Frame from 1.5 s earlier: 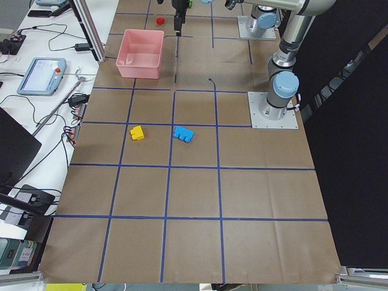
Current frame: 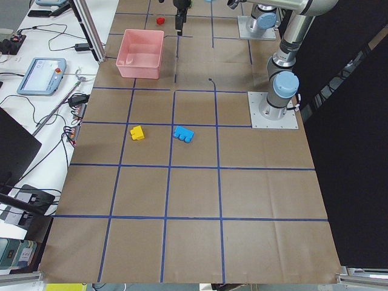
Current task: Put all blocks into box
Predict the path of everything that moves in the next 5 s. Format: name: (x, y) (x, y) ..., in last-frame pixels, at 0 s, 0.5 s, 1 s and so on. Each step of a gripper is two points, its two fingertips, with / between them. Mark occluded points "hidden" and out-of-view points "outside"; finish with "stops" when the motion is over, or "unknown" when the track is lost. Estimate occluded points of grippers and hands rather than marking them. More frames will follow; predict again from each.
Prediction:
robot's left gripper: (180, 36)/(184, 24) (182, 47)/(184, 34) (183, 79)/(187, 65) (175, 97)/(183, 85) (173, 105)/(181, 92) (174, 119)/(183, 106) (175, 132)/(185, 121) (178, 138)/(187, 126) (180, 141)/(189, 129) stops
robot's right gripper: outside outside outside outside outside outside (186, 3)/outside (188, 5)/outside (189, 5)/outside (189, 5)/(189, 0) (185, 0)/outside

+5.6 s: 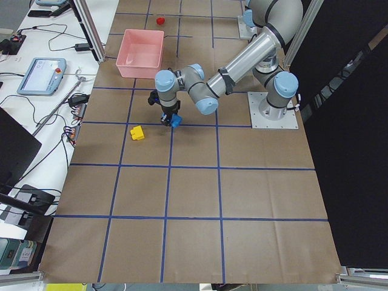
blue block: (172, 119) (154, 87) (141, 64) (140, 65) hidden hidden (143, 66) stops
yellow block: (137, 133) (137, 133) (137, 133) (137, 133) (137, 133) (137, 133) (137, 133) (138, 133) (139, 133) (140, 128) (140, 105)
green block: hidden hidden hidden hidden hidden (149, 1) (147, 24) (147, 39) (148, 47) (149, 53) hidden
robot's left gripper: (170, 125)/(175, 116) (151, 91)/(155, 82) (140, 65)/(142, 57) (139, 59)/(140, 51) (132, 61)/(135, 49) (125, 88)/(132, 75) (126, 116)/(139, 106) (130, 130)/(145, 121) (133, 137)/(147, 130) (135, 137)/(145, 132) (134, 124)/(143, 119)
robot's right gripper: outside outside outside outside outside (151, 2)/outside (146, 29)/(149, 23) (148, 44)/(150, 37) (147, 42)/(150, 33) (147, 22)/(150, 14) (149, 0)/outside

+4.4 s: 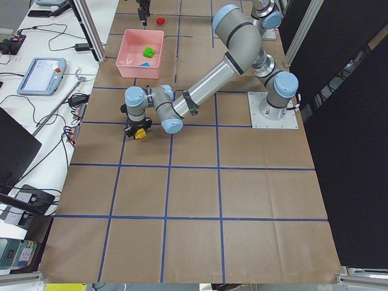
yellow block: (139, 133) (140, 109) (141, 85) (142, 66) (144, 56) (152, 67) stops
red block: (160, 21) hidden hidden hidden hidden hidden hidden hidden (145, 3) (145, 13) (145, 32)
robot's left gripper: (135, 138)/(145, 132) (134, 130)/(143, 125) (135, 95)/(143, 89) (139, 70)/(145, 64) (141, 61)/(146, 56) (140, 60)/(148, 52) (142, 59)/(151, 50) (157, 50)/(163, 40) (172, 36)/(177, 25) (177, 35)/(181, 24) (174, 35)/(177, 23)
robot's right gripper: (147, 28)/(150, 19) (148, 2)/outside (153, 1)/outside (157, 13)/(151, 7) (161, 20)/(155, 16) (164, 23)/(159, 18) (163, 22)/(160, 20) (160, 19)/(158, 18) (151, 8)/(149, 5) (145, 12)/(145, 9) (146, 35)/(147, 32)

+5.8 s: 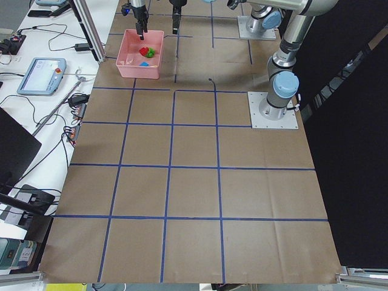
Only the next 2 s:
robot's right gripper: (144, 41)/(148, 34) (147, 29)/(150, 22) (162, 6)/outside outside outside

